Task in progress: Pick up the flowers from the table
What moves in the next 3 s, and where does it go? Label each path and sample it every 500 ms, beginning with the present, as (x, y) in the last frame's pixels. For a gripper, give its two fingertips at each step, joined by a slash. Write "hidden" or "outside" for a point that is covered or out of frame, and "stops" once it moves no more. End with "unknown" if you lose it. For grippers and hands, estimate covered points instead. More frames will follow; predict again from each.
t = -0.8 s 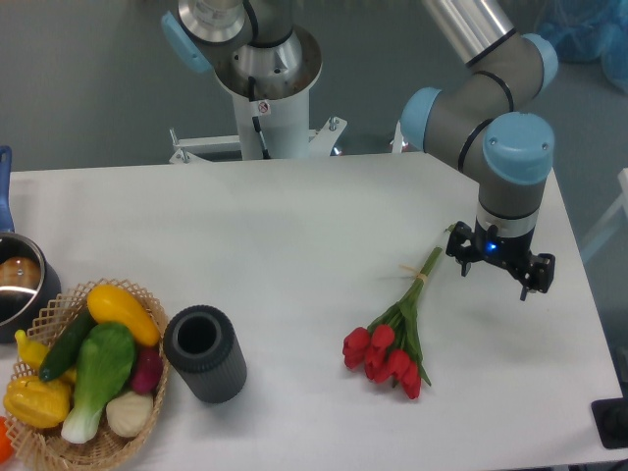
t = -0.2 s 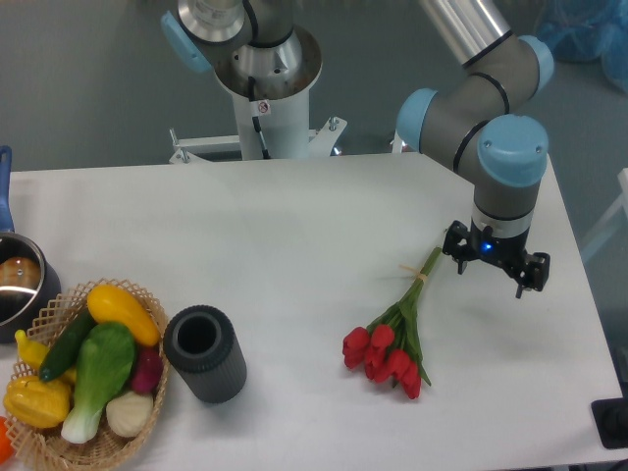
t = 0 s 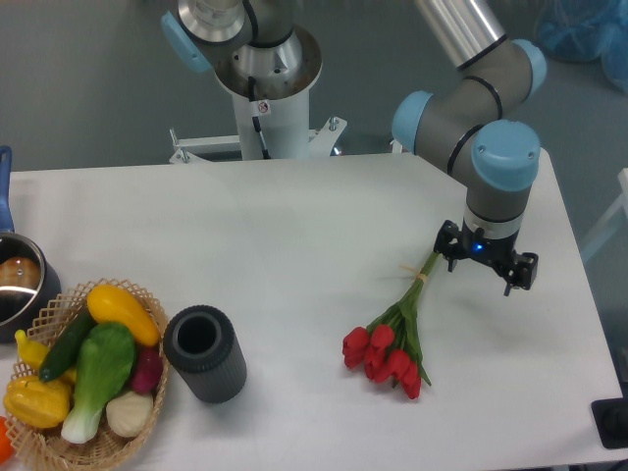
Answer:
bunch of red tulips: (395, 336) (395, 336) (395, 336) (395, 336) (402, 338) (425, 339) (443, 336)
gripper: (508, 289)/(457, 268) (468, 294)/(421, 271) (438, 303)/(390, 284) (424, 325)/(376, 304) (400, 327)/(400, 327) (413, 325)/(413, 325) (449, 317)/(449, 317)

